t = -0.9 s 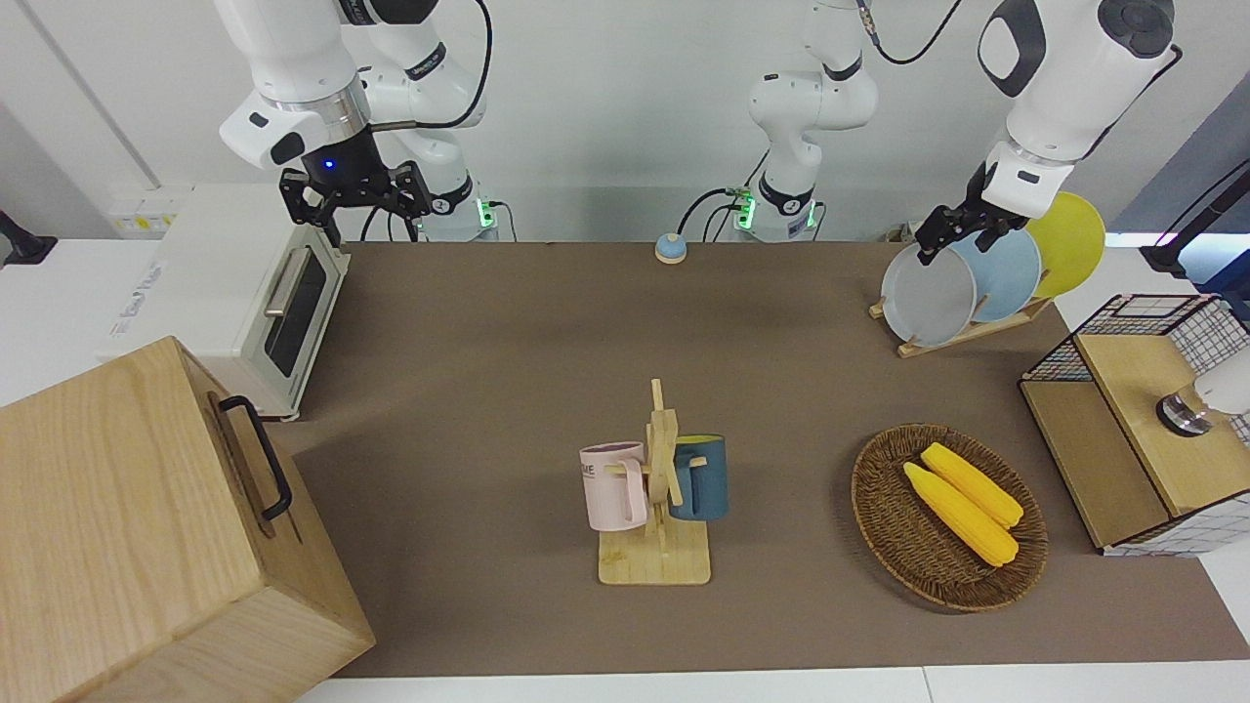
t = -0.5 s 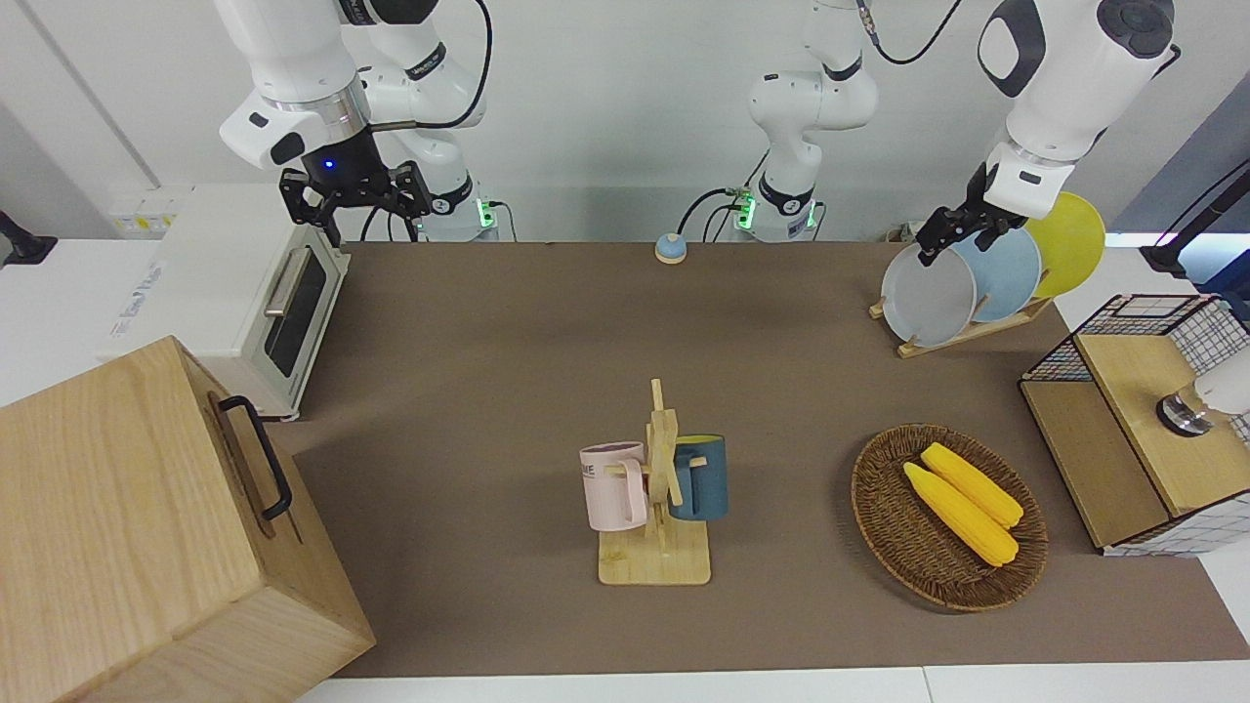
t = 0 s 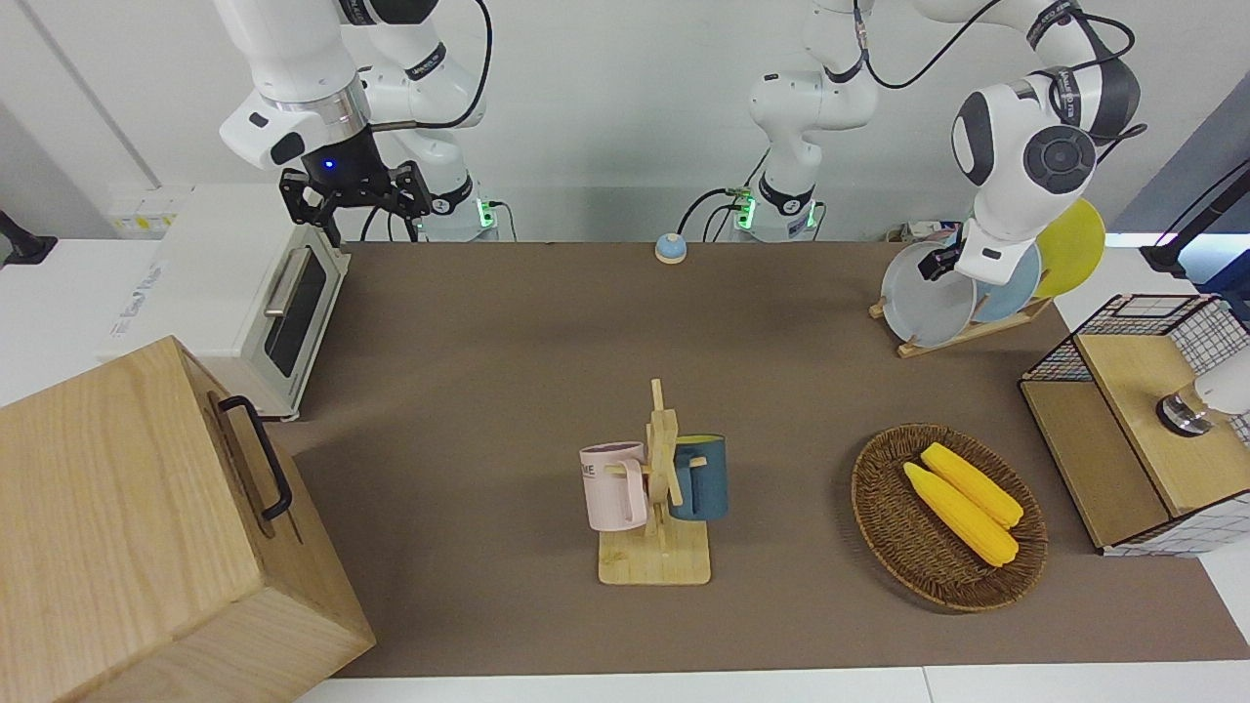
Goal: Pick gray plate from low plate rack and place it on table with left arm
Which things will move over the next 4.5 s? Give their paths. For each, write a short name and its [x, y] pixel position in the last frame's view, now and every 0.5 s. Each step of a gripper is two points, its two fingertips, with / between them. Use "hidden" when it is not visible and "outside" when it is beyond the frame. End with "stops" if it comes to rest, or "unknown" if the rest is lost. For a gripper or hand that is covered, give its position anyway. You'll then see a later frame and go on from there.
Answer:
gray plate: [928, 295] [928, 295] [929, 293] [929, 292] [913, 283] [871, 291] [842, 303] [821, 311] [805, 321] [790, 332]
right gripper: [924, 275]/[945, 266] [920, 277]/[940, 269] [926, 276]/[941, 269] [933, 274]/[943, 268] [919, 257]/[927, 252] [892, 263]/[898, 258] [869, 275]/[874, 269] [849, 284]/[853, 278] [830, 291]/[835, 288] [812, 298]/[818, 299]

